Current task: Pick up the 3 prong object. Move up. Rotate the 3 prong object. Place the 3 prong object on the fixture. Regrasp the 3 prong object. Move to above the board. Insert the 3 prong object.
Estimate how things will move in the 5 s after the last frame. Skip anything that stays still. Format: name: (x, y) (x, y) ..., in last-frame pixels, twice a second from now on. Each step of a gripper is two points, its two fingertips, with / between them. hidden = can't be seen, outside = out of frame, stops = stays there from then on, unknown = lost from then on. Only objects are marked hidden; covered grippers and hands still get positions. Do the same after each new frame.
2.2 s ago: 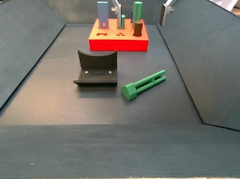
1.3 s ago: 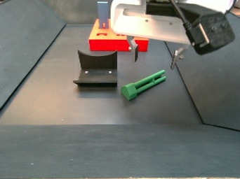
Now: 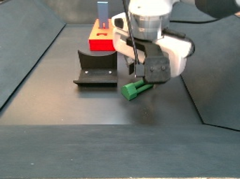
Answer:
green three-prong object: (142, 86) (142, 86) (142, 85) (142, 86) (144, 80) (147, 68) (149, 61) (148, 59) (149, 57) (151, 56) (152, 56)
gripper: (132, 74)/(154, 86) (133, 77)/(154, 89) (139, 81)/(149, 86) (139, 82)/(149, 87) (140, 78)/(150, 83) (143, 66)/(154, 72) (147, 56)/(158, 62) (149, 56)/(157, 63) (151, 56)/(154, 64) (153, 56)/(152, 64) (156, 56)/(150, 63)

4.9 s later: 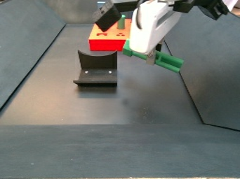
green three-prong object: (151, 56) (153, 57) (153, 57) (154, 58) (153, 63) (152, 74) (150, 81) stops
gripper: (155, 56)/(150, 63) (157, 57)/(148, 62) (159, 58)/(146, 61) (159, 59)/(146, 60) (159, 66)/(146, 66) (156, 77)/(144, 77) (155, 83)/(143, 84) (163, 77)/(135, 78) (166, 65)/(136, 66) (167, 56)/(138, 60) (164, 56)/(141, 66)

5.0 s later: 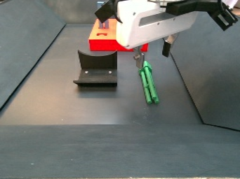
green three-prong object: (149, 82) (149, 82) (149, 82) (149, 82) (149, 82) (149, 82) (149, 82) (149, 82) (149, 82) (149, 81) (150, 77)
gripper: (164, 56)/(141, 66) (159, 54)/(145, 68) (154, 53)/(151, 70) (149, 53)/(157, 70) (145, 53)/(162, 69) (141, 55)/(166, 67) (138, 57)/(168, 65) (137, 60)/(168, 62) (138, 64)/(168, 64) (137, 76)/(165, 76) (136, 83)/(163, 83)

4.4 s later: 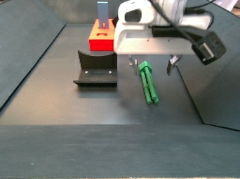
green three-prong object: (149, 82) (150, 78) (151, 73) (153, 69) (154, 54) (151, 35) (147, 16) (132, 4) (118, 0) (108, 2) (98, 9)
gripper: (137, 74)/(166, 74) (136, 82)/(163, 82) (143, 84)/(155, 84) (144, 72)/(157, 72) (146, 58)/(159, 58) (148, 41)/(164, 42) (142, 22)/(157, 23) (123, 7)/(137, 9) (111, 1)/(123, 2) (100, 4)/(113, 5) (90, 13)/(104, 15)

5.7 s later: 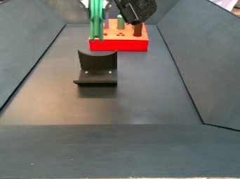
green three-prong object: (97, 13) (99, 34) (98, 56) stops
gripper: (89, 16)/(104, 16) (92, 36)/(105, 35) (91, 57)/(103, 56) (91, 60)/(103, 60) (82, 51)/(109, 51) (78, 31)/(108, 30) (75, 6)/(106, 4) outside outside outside outside

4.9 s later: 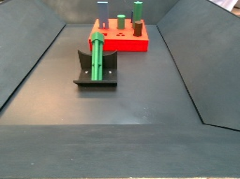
green three-prong object: (97, 56) (97, 56) (97, 56) (97, 56) (97, 56) (97, 56) (93, 42) (89, 21) (86, 2) hidden hidden
gripper: outside outside outside (80, 14)/(111, 12) (84, 37)/(111, 36) (90, 51)/(106, 50) (89, 39)/(101, 38) (84, 17)/(98, 17) outside outside outside

